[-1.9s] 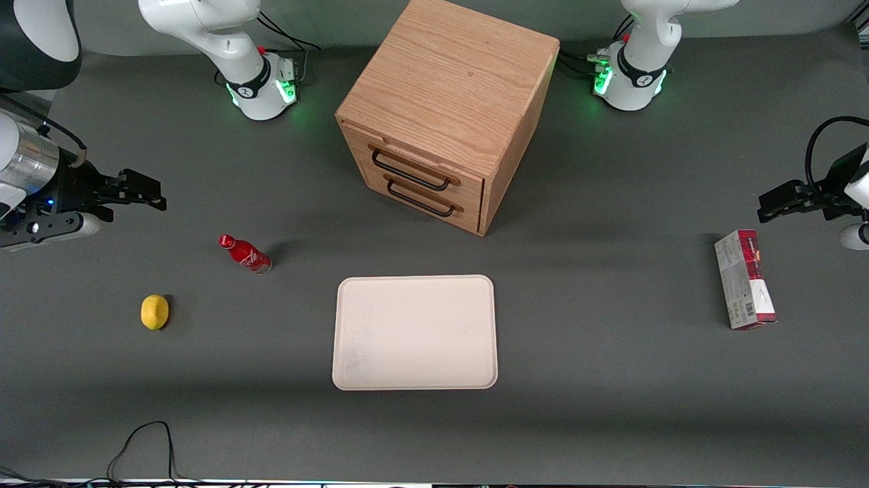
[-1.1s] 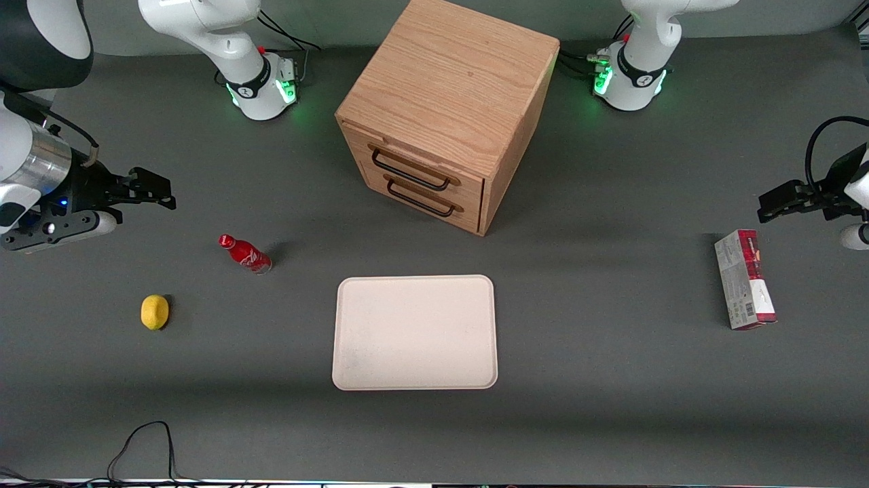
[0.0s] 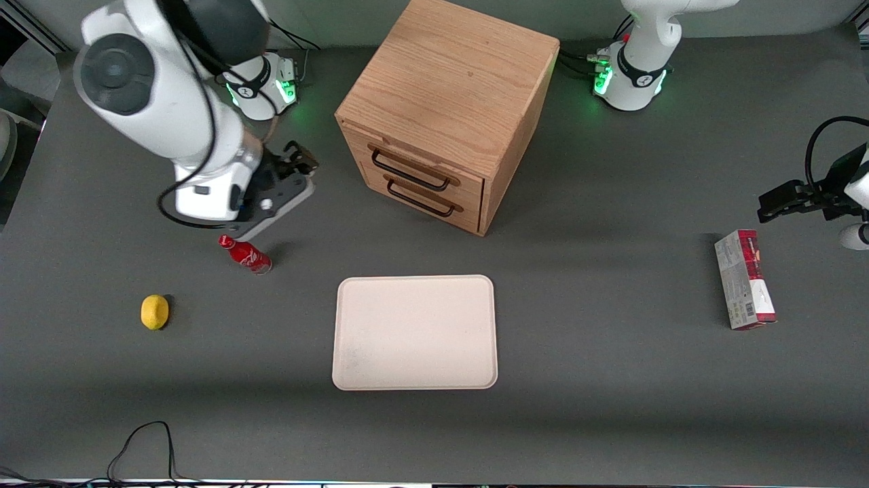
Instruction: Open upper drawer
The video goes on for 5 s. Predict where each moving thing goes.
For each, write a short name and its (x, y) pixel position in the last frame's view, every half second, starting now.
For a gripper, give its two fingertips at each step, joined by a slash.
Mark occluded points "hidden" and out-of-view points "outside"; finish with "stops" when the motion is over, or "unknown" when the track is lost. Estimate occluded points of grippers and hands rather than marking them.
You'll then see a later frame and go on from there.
wooden upper drawer with black handle: (439, 119) (436, 124) (435, 126) (434, 126) (434, 126) (431, 132) (428, 139) (424, 146) (418, 156) (412, 167) (406, 178)
gripper: (266, 214)/(308, 183) (335, 213)/(366, 176) (359, 214)/(385, 175) (377, 216)/(400, 180) (384, 217)/(406, 181) (381, 225)/(403, 189) (374, 236)/(397, 199) (369, 241)/(392, 205) (362, 252)/(386, 216) (359, 266)/(382, 229) (354, 285)/(378, 248)

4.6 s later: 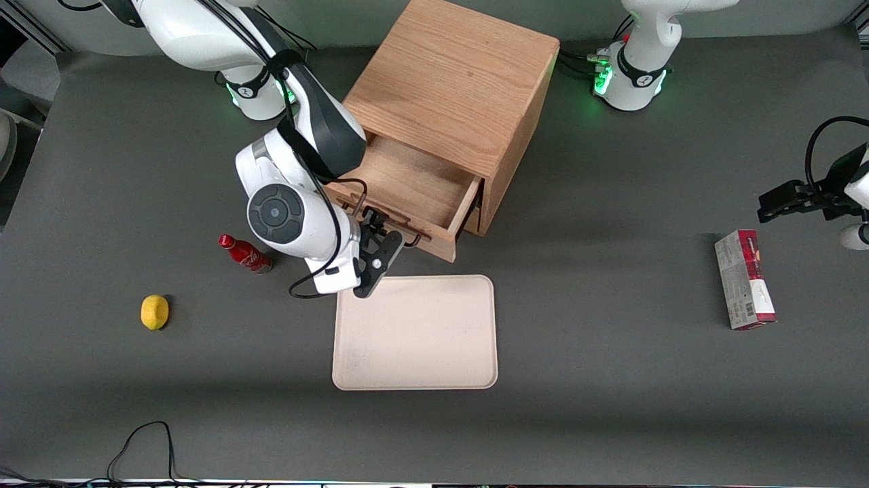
wooden upper drawer with black handle: (411, 168) (405, 180) (400, 190) (396, 198) (395, 200) (393, 204) (391, 207) stops
gripper: (358, 269)/(382, 232) (352, 286)/(377, 250) (344, 294)/(370, 258) (337, 301)/(363, 266) (334, 304)/(361, 269) (331, 306)/(358, 271) (325, 311)/(353, 276) (316, 318)/(346, 282) (282, 332)/(317, 297) (228, 281)/(270, 251) (165, 238)/(212, 224)

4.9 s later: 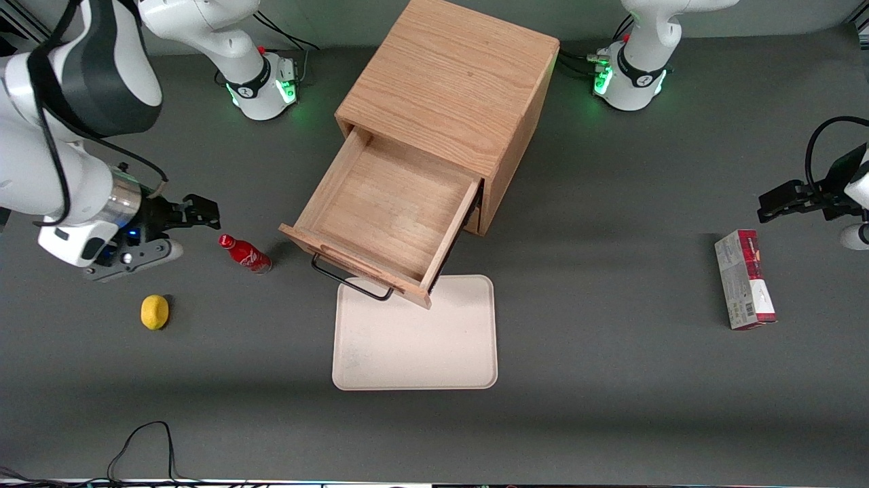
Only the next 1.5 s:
gripper: (172, 241)/(218, 225) (143, 227)/(190, 215) (125, 208)/(173, 197) (124, 208)/(174, 196)

